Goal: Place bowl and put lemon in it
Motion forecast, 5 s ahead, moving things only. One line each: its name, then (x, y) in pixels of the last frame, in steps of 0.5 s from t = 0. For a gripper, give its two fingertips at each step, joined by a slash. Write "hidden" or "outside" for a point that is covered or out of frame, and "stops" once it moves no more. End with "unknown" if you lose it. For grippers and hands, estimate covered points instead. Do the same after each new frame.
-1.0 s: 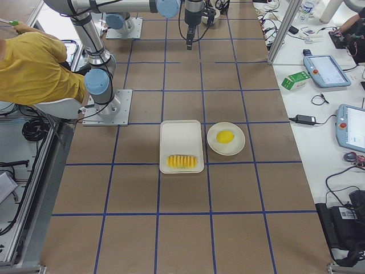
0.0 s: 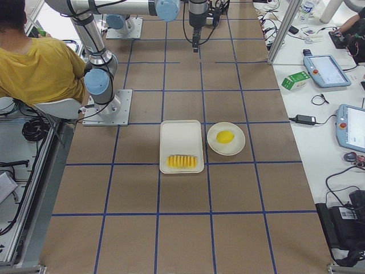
yellow lemon: (225, 137) (225, 137) (225, 137) (225, 137) (225, 137) (225, 136) (222, 123) (215, 96) (207, 71) (204, 62) (203, 54)
white bowl: (209, 16) hidden (209, 16) (209, 16) (210, 17) (210, 18) (212, 16) (209, 30) (205, 50) (204, 55) (204, 56)
left gripper: (196, 53)/(195, 47) (212, 83)/(212, 77) (226, 124)/(225, 117) (229, 142)/(228, 133) (229, 144)/(228, 136) (229, 142)/(228, 134) (226, 128)/(225, 121) (218, 101)/(217, 94) (209, 76)/(209, 70) (205, 67)/(205, 60) (204, 59)/(204, 53)
right gripper: (211, 9)/(211, 6) (211, 9)/(211, 6) (211, 10)/(211, 6) (211, 14)/(211, 10) (210, 15)/(210, 12) (209, 15)/(209, 12) (211, 13)/(211, 10) (209, 27)/(209, 24) (205, 46)/(205, 43) (204, 52)/(204, 49) (204, 49)/(204, 46)

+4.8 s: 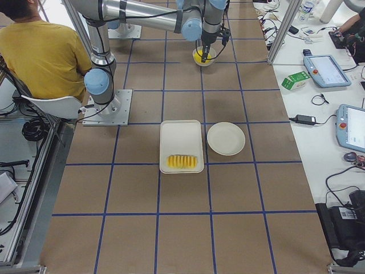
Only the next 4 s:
yellow lemon: (202, 56) (204, 52) (205, 48) (204, 51) (202, 54) stops
left gripper: (204, 62)/(204, 55) (205, 57)/(205, 51) (206, 52)/(206, 47) (205, 55)/(205, 50) (205, 58)/(205, 53) (205, 58)/(205, 53) (206, 58)/(206, 53) (204, 57)/(205, 52) (200, 55)/(200, 50)
right gripper: (204, 53)/(204, 50) (204, 45)/(204, 41) (204, 37)/(204, 33) (204, 35)/(204, 31) stops

